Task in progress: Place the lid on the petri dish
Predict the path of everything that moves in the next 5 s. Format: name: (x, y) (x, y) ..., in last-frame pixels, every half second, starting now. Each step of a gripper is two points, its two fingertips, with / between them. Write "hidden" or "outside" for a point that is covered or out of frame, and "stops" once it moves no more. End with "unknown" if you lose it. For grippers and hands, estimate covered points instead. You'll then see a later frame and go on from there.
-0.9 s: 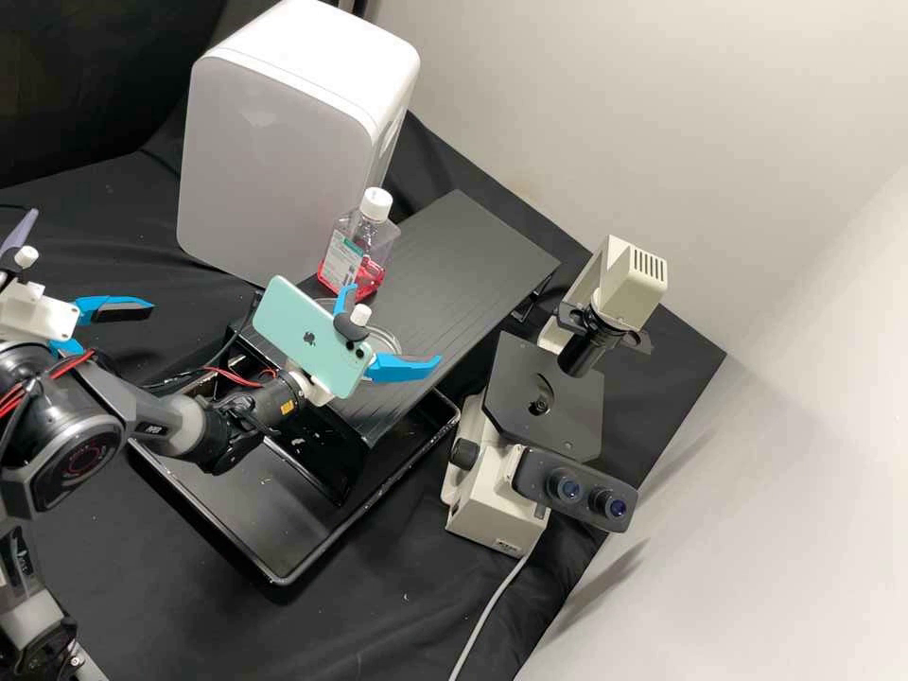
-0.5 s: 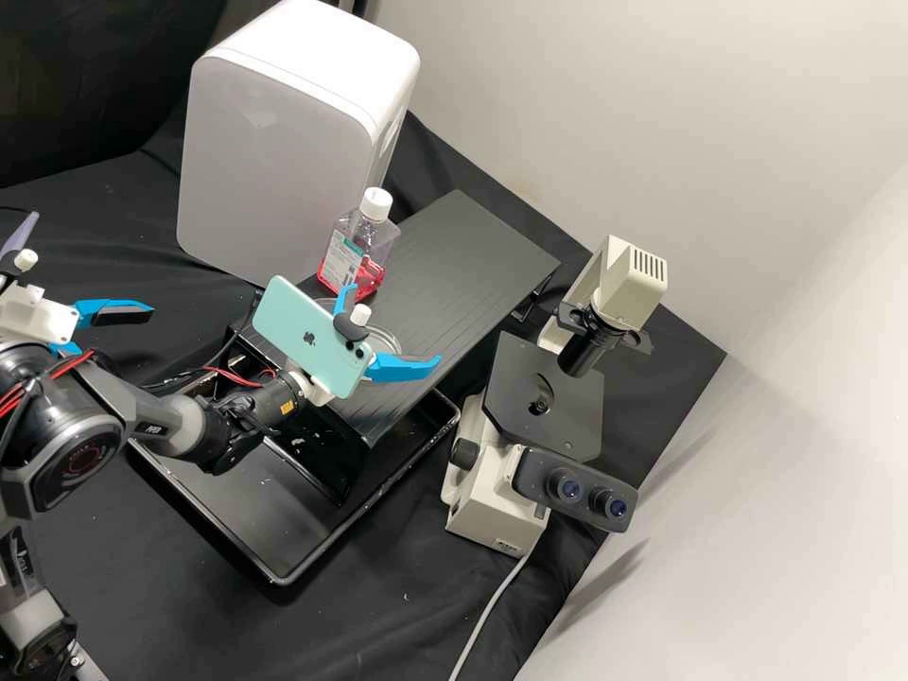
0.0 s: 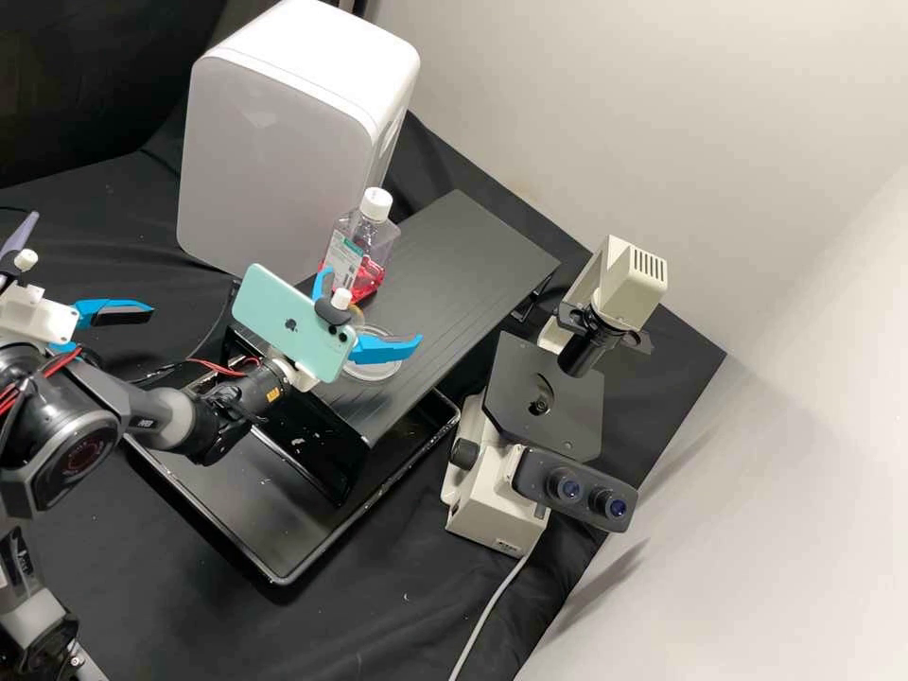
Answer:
robot's right gripper: (418, 344)/(336, 276) (393, 330)/(306, 275) (393, 333)/(308, 278) (387, 331)/(300, 276) (390, 338)/(306, 288) (391, 337)/(306, 287) (385, 351)/(302, 298) (383, 350)/(300, 301) (371, 334)/(320, 304) (366, 330)/(314, 301) (366, 329)/(314, 300)

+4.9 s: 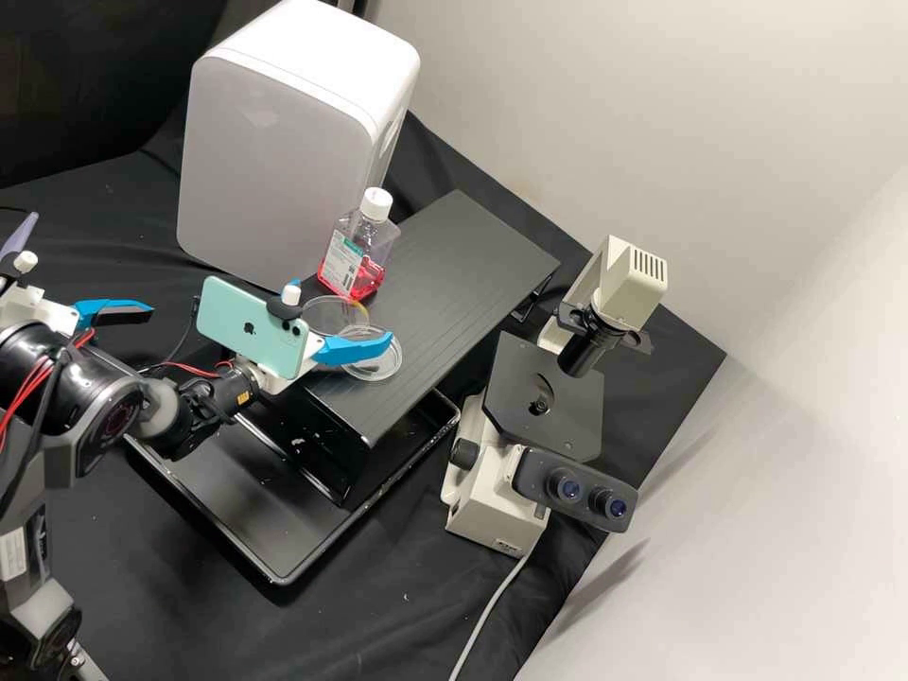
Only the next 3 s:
robot's right gripper: (384, 351)/(301, 302) (383, 347)/(300, 297) (367, 329)/(315, 300) (366, 329)/(314, 300) (373, 335)/(322, 302) (402, 369)/(357, 323) (410, 389)/(338, 314)

